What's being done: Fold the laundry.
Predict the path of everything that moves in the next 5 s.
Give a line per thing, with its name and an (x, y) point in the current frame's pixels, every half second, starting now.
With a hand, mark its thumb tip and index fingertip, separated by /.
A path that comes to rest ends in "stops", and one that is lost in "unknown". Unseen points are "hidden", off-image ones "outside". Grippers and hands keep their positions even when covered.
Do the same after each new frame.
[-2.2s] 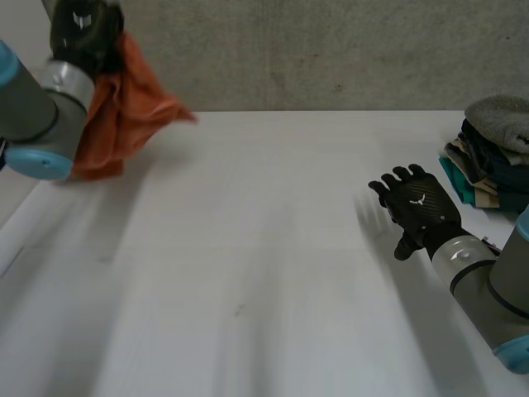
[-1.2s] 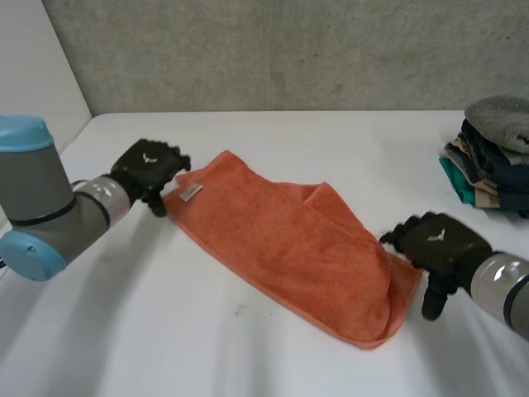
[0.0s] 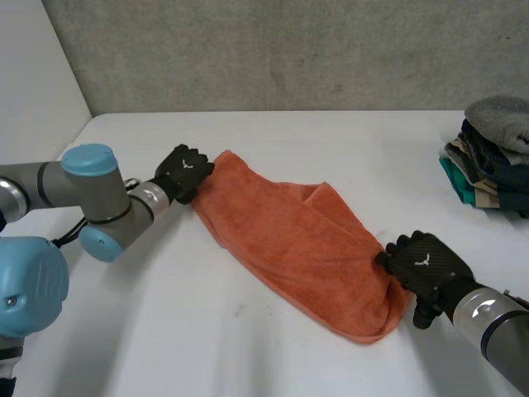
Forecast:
orange towel: (304, 246) (299, 243) (294, 240) (289, 211) (285, 149) (283, 111) (273, 123) (278, 224) (282, 239) (286, 228) (297, 220)
left robot hand: (190, 198)/(211, 169) (175, 171)/(190, 147) (160, 144)/(169, 125) (114, 98)/(117, 82) (39, 39)/(38, 22) outside (115, 131)/(119, 112) (79, 278)/(108, 240) (97, 275)/(128, 222) (132, 224)/(156, 160) (161, 186)/(180, 112)
right robot hand: (421, 323)/(379, 259) (414, 314)/(378, 253) (407, 304)/(377, 248) (403, 298)/(376, 245) outside outside (430, 127)/(422, 108) (481, 263)/(445, 231) (480, 284)/(444, 243) (462, 267)/(435, 219) (448, 254)/(427, 199)

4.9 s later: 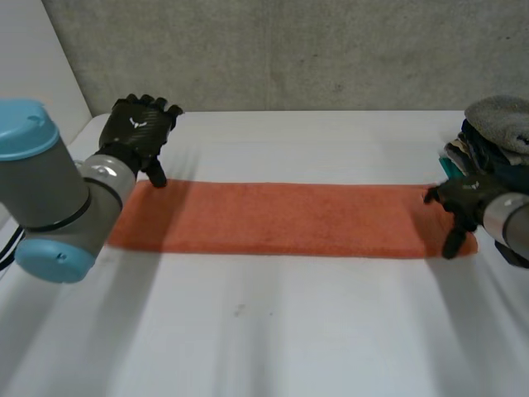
orange towel: (289, 219) (328, 224) (317, 217) (287, 221) (272, 232) (267, 235) (262, 237) (256, 237) (256, 237) (294, 182) (464, 42)
left robot hand: (160, 184)/(179, 111) (163, 193)/(184, 119) (153, 195)/(175, 116) (164, 195)/(187, 115) (191, 206)/(214, 129) (214, 229)/(229, 155) (236, 251)/(245, 182) (219, 201)/(246, 126) (271, 209)/(326, 132) (270, 189)/(326, 106) (277, 144)/(330, 44)
right robot hand: (448, 254)/(427, 199) outside (279, 192)/(241, 159) (311, 227)/(279, 183) (334, 260)/(309, 203) (313, 253)/(291, 192) (292, 246)/(274, 182) (312, 235)/(283, 166) (276, 283)/(246, 225) (311, 203)/(290, 167) (478, 26)/(467, 8)

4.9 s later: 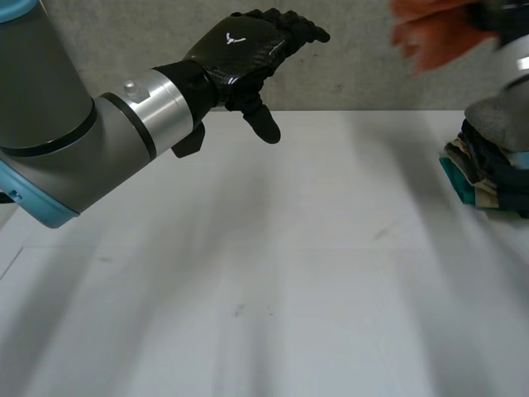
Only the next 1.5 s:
orange towel: (450, 25) (519, 110) (516, 112) (514, 113)
left robot hand: (274, 138)/(326, 37) (292, 168)/(345, 71) (295, 177)/(350, 82) (298, 184)/(354, 90)

